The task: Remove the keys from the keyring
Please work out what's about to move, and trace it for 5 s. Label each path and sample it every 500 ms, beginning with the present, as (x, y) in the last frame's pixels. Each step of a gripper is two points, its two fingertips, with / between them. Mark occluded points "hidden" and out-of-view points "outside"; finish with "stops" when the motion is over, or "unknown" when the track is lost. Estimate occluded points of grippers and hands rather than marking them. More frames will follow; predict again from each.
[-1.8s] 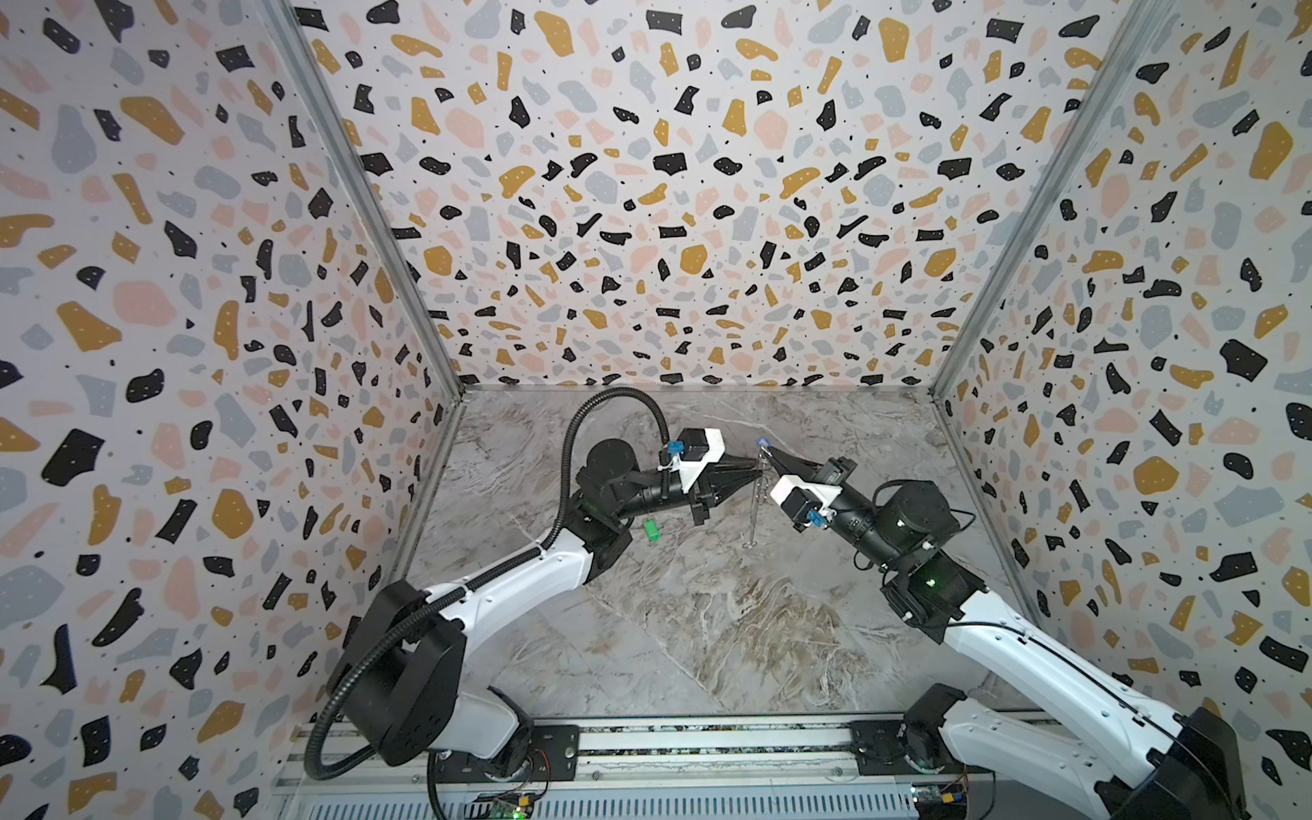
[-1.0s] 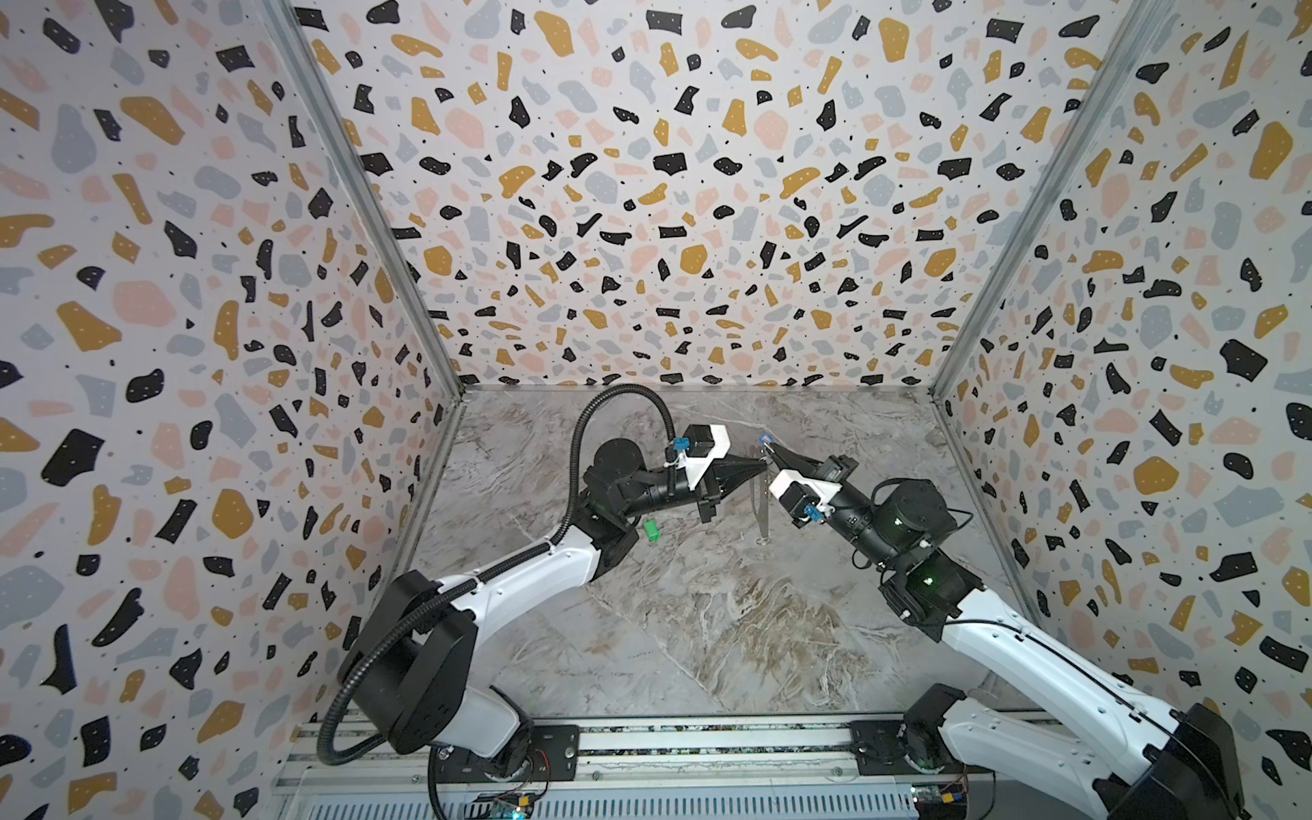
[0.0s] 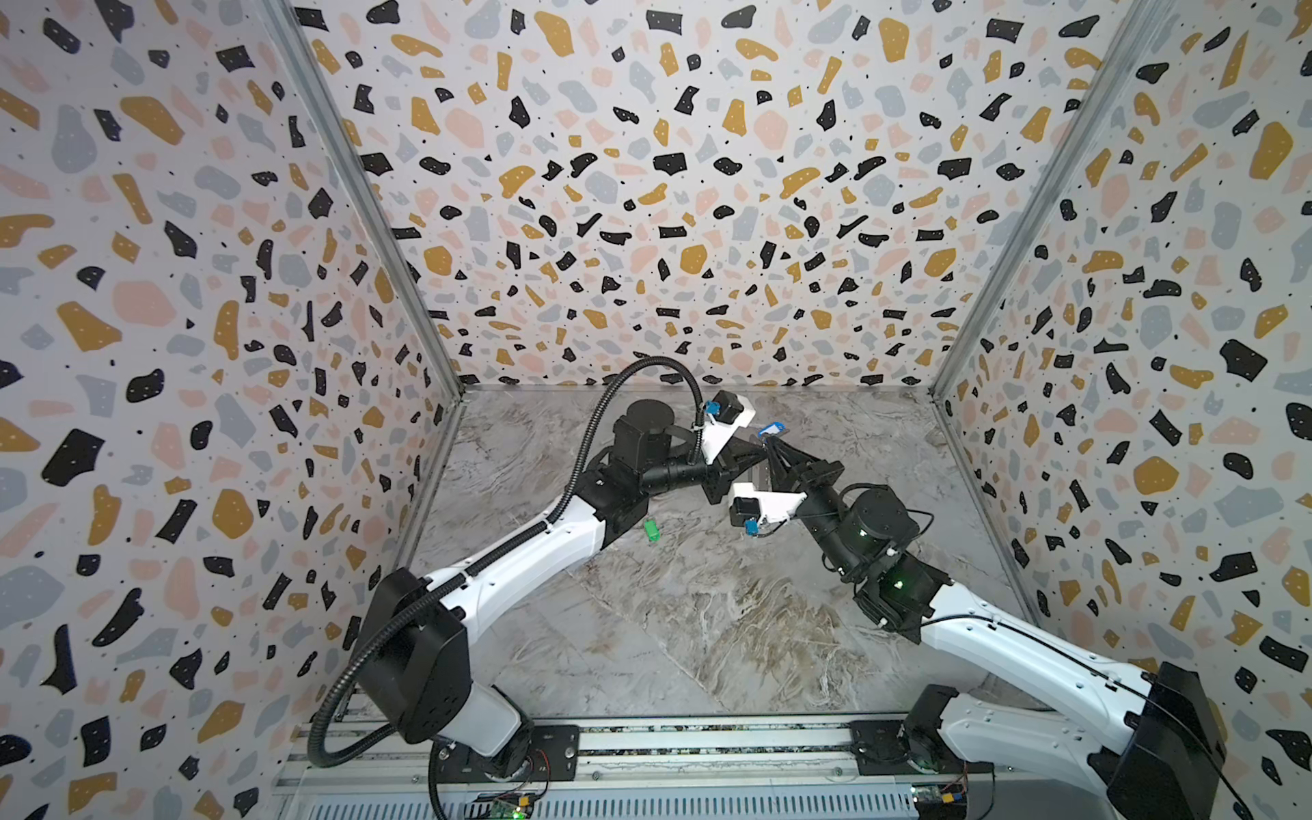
key with blue tag: (773, 430) (771, 428) (763, 439) (761, 443) hidden hidden hidden hidden (779, 457) stops
robot's right gripper: (766, 439)/(766, 438) (769, 433)/(770, 432) (766, 441)/(767, 440) (765, 445)/(765, 444) (769, 448)/(770, 446) (762, 450)/(763, 448) (763, 444)/(764, 443) (773, 449)/(774, 447) (779, 454)/(780, 453) (788, 457)/(789, 456) (789, 468)/(803, 445)

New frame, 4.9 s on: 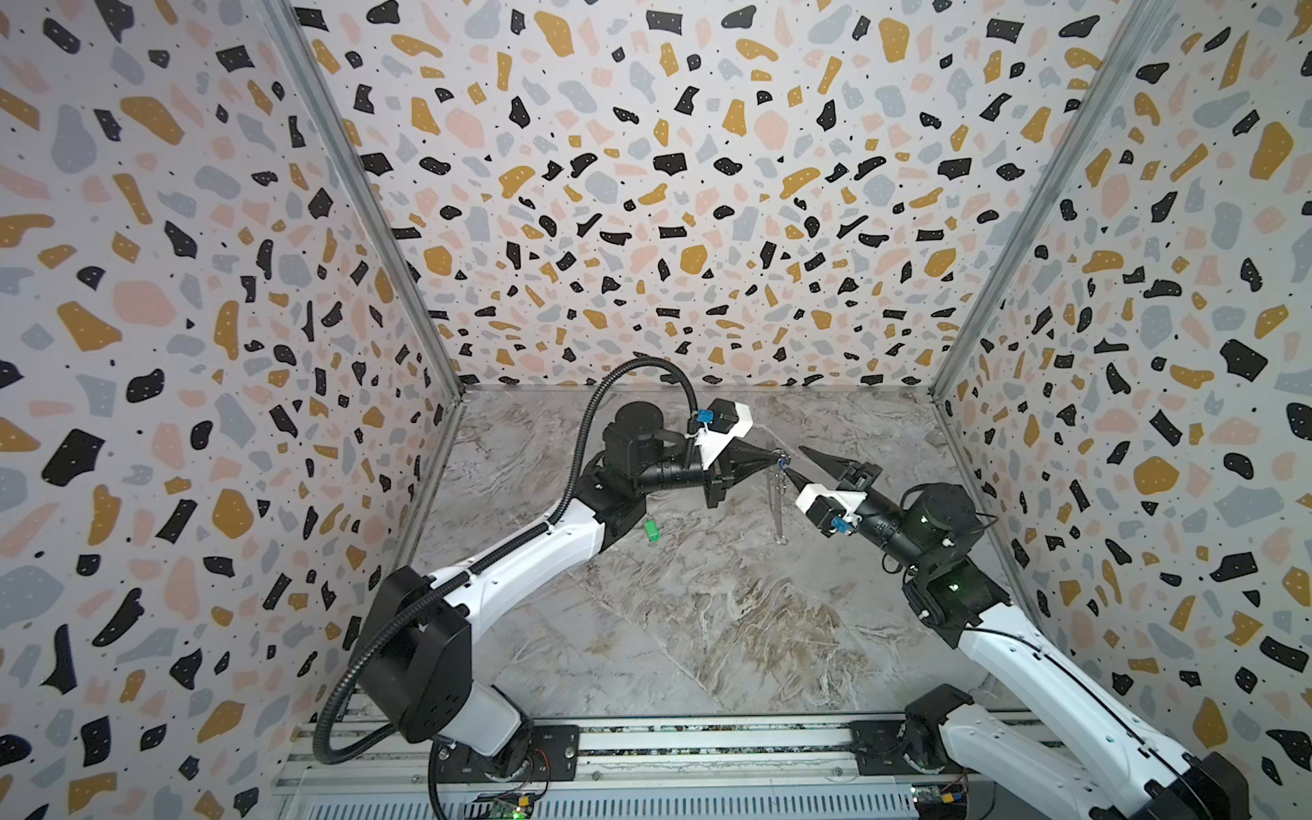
robot's left gripper: (775, 457)/(775, 457) (775, 460)/(775, 460) (775, 462)/(775, 462) (775, 461)/(775, 461) (776, 458)/(776, 458) (776, 460)/(776, 460) (775, 467)/(775, 467) (772, 476)/(772, 477) stops
robot's right gripper: (786, 468)/(800, 448) (789, 471)/(796, 456) (787, 467)/(789, 461) (783, 468)/(787, 461) (782, 464)/(788, 453) (781, 463)/(785, 454) (795, 468)/(801, 451) (784, 476)/(786, 466) (782, 481)/(784, 470) stops

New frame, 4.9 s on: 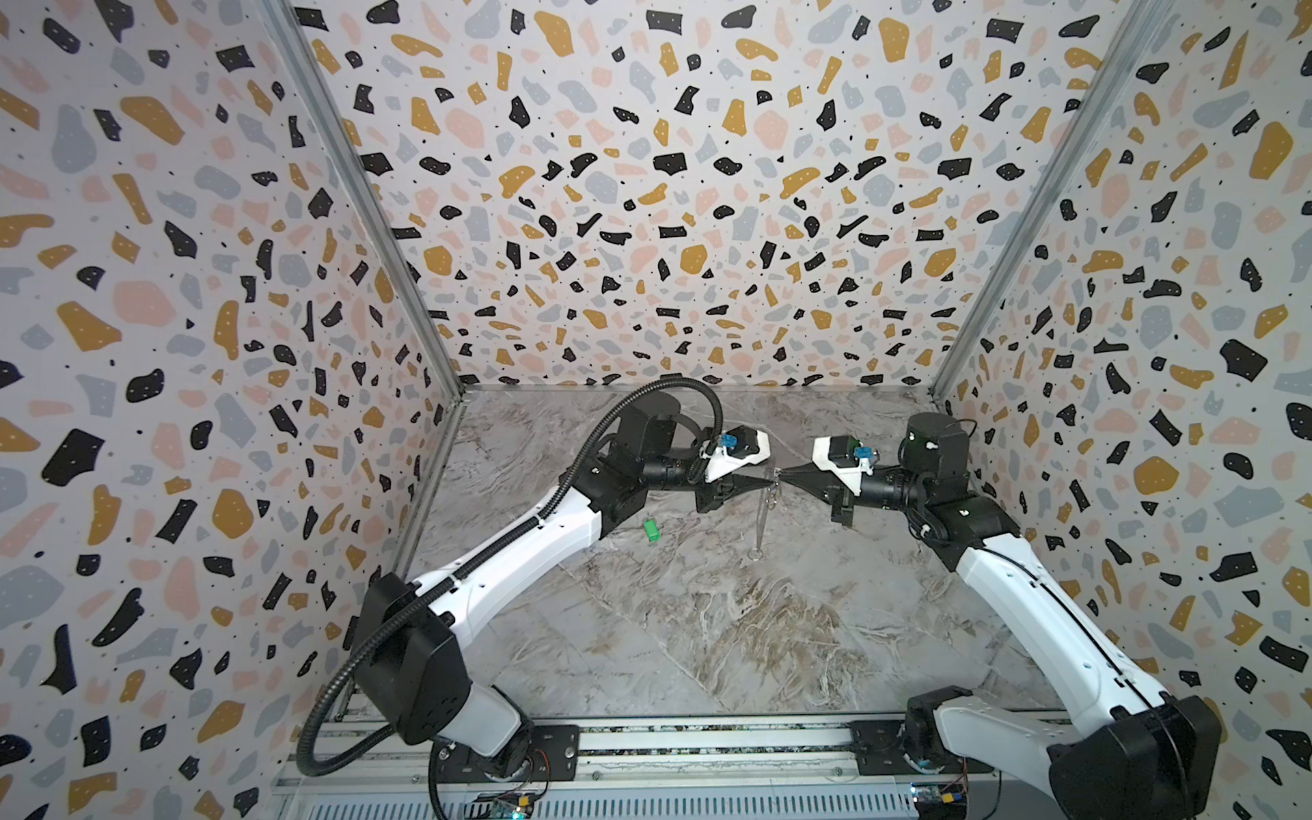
flat metal keyring plate: (763, 515) (761, 513) (761, 512) (763, 512) (764, 503) (762, 493) (767, 486) stops
robot's left gripper: (768, 464)/(771, 482) (770, 452)/(772, 471) (772, 467)/(772, 483) (770, 469)/(770, 476) (772, 472)/(772, 472) (759, 451)/(759, 451) (771, 441)/(771, 441) stops
robot's right gripper: (779, 476)/(779, 475) (772, 479)/(773, 478) (771, 482)/(771, 481) (771, 482)/(771, 481) (777, 481)/(780, 467) (796, 478)/(806, 456) (784, 471)/(796, 445) (781, 459)/(793, 437) (780, 452)/(786, 439) stops

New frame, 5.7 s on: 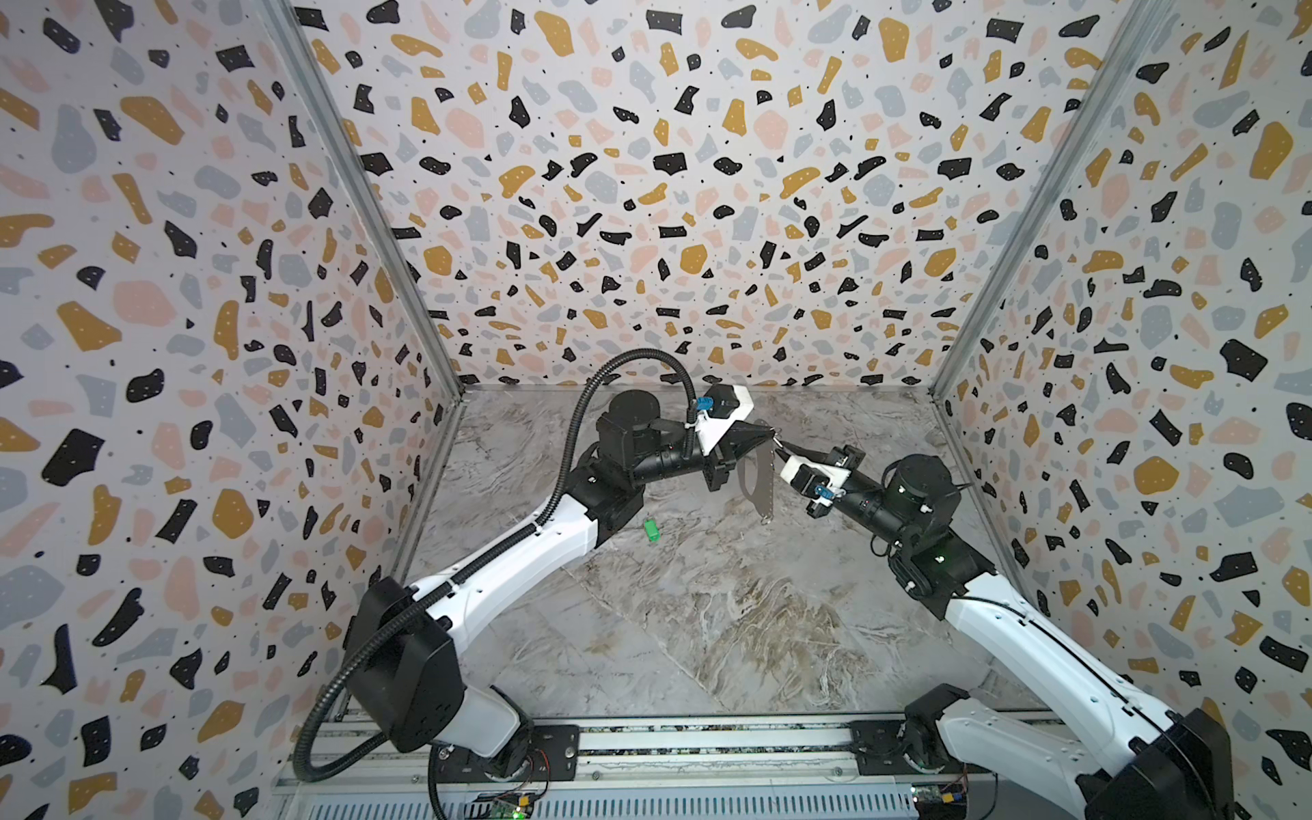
flat metal keyring plate: (756, 476) (766, 487) (768, 493) (766, 497) stops
robot's left gripper: (770, 430)/(771, 430) (774, 441)/(774, 441) (772, 454)/(772, 454) (773, 459)/(773, 459) (774, 462)/(774, 462) (774, 463)/(774, 464) (765, 445)/(769, 465) (773, 443)/(775, 461) (777, 458)/(777, 469) stops
robot's right gripper: (776, 449)/(779, 443) (800, 465)/(807, 448) (794, 465)/(796, 452) (782, 469)/(784, 457) (778, 465)/(779, 459) stops

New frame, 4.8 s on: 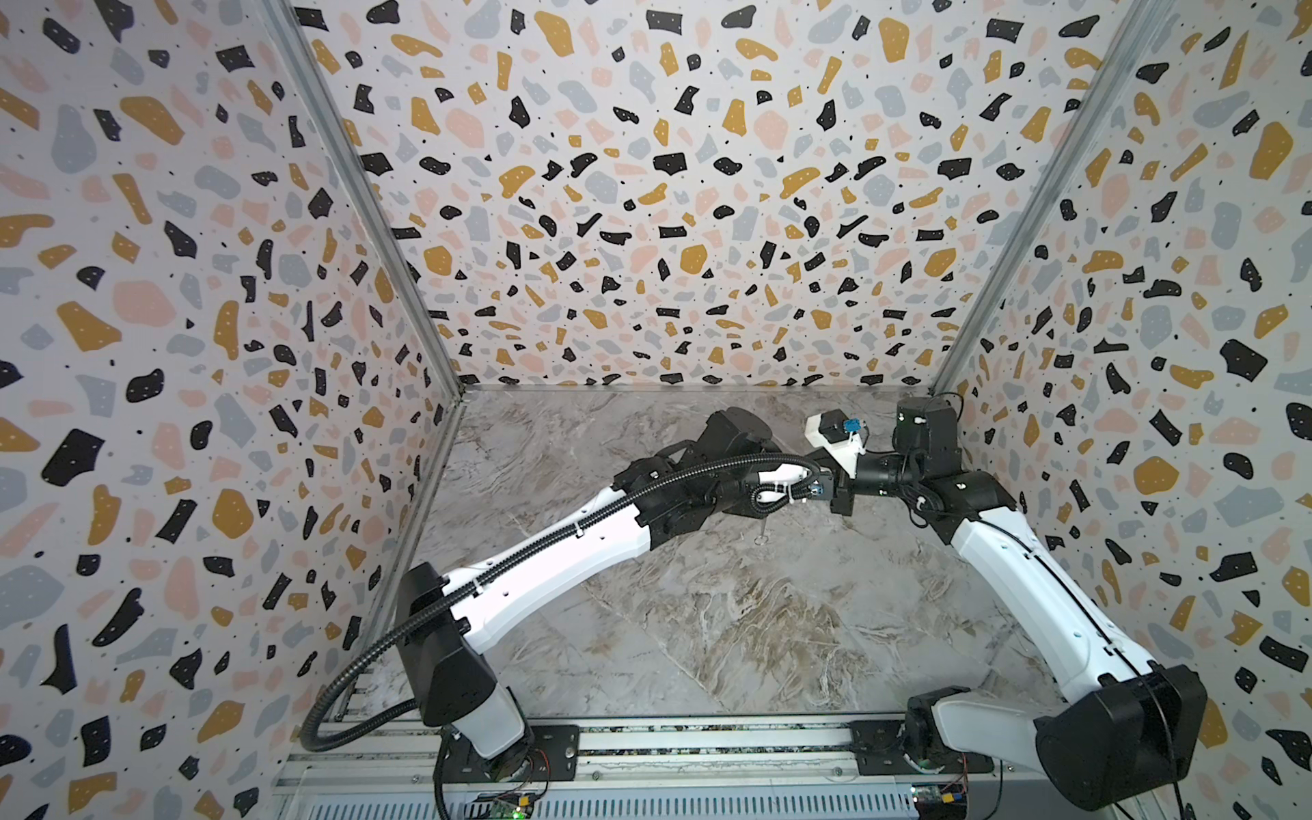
flat metal keyring plate: (765, 504) (765, 504) (765, 504) (767, 499) (770, 490) (772, 480) (780, 481) (777, 490) (777, 487) stops
robot's left gripper: (774, 456)/(774, 471) (772, 454)/(772, 466) (772, 457)/(772, 464) (775, 459)/(775, 459) (768, 451)/(768, 451) (776, 442)/(776, 442) (781, 445)/(781, 445) (781, 446)/(781, 446) (782, 449)/(782, 449) (780, 446)/(780, 446) (776, 437)/(777, 438)
robot's right gripper: (779, 469)/(779, 469) (779, 470)/(779, 470) (779, 469)/(779, 469) (781, 468)/(781, 467) (801, 466)/(810, 443) (794, 465)/(805, 441) (789, 467)/(796, 445) (786, 469)/(790, 453) stops

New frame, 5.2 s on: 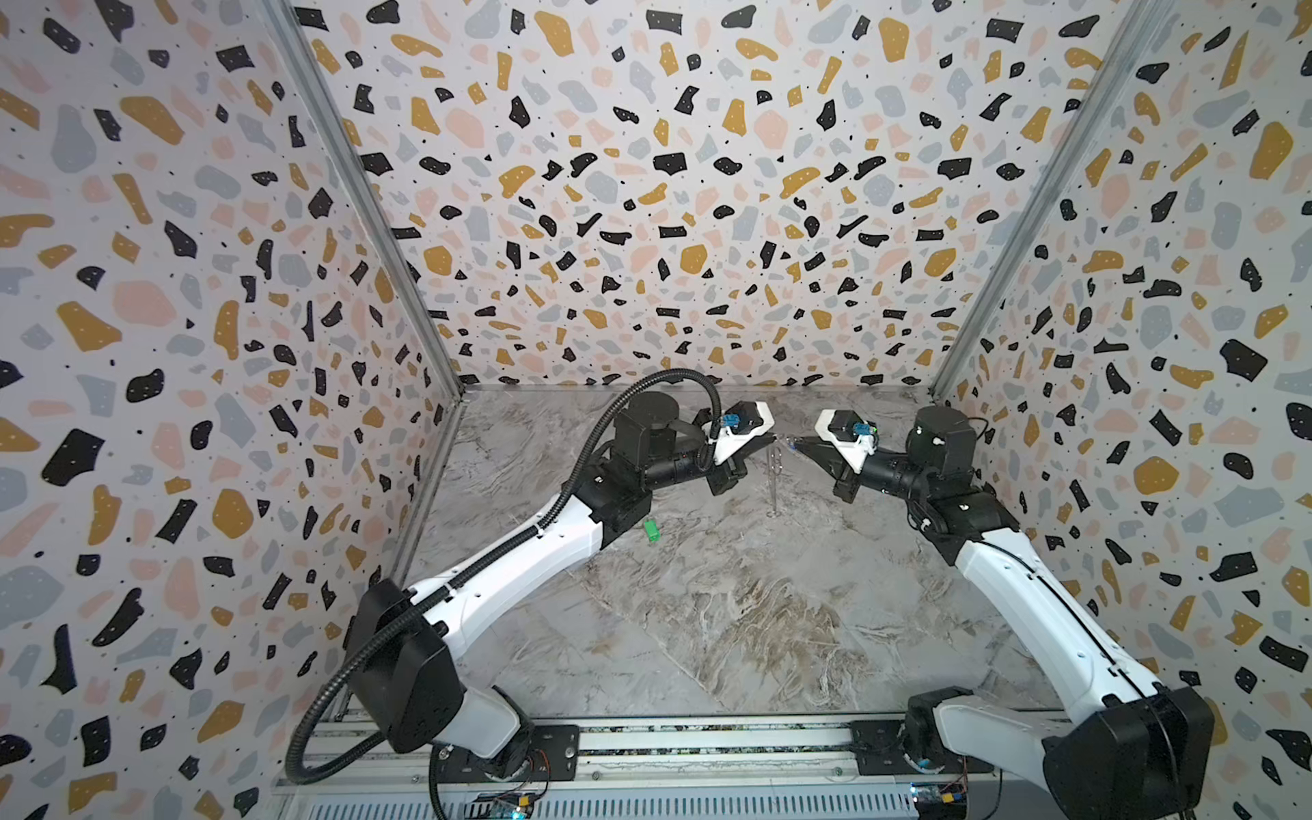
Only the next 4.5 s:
flat metal keyring plate: (773, 476) (752, 476) (750, 504) (763, 517) (751, 509) (741, 506) (727, 510) (718, 515) stops
robot's left gripper: (771, 436)/(771, 436) (753, 441)/(753, 441) (757, 473)/(757, 474) (768, 490)/(768, 490) (742, 481)/(742, 481) (715, 487)/(715, 487) (698, 482)/(698, 482) (676, 461)/(696, 473) (510, 483)/(565, 478) (485, 529)/(540, 518)
robot's right gripper: (795, 444)/(795, 442) (809, 457)/(810, 456) (809, 494)/(810, 493) (812, 506)/(813, 505) (809, 513)/(809, 512) (795, 518)/(796, 517) (797, 520)/(799, 517) (797, 511)/(817, 493) (856, 502)/(906, 497) (861, 501)/(913, 498)

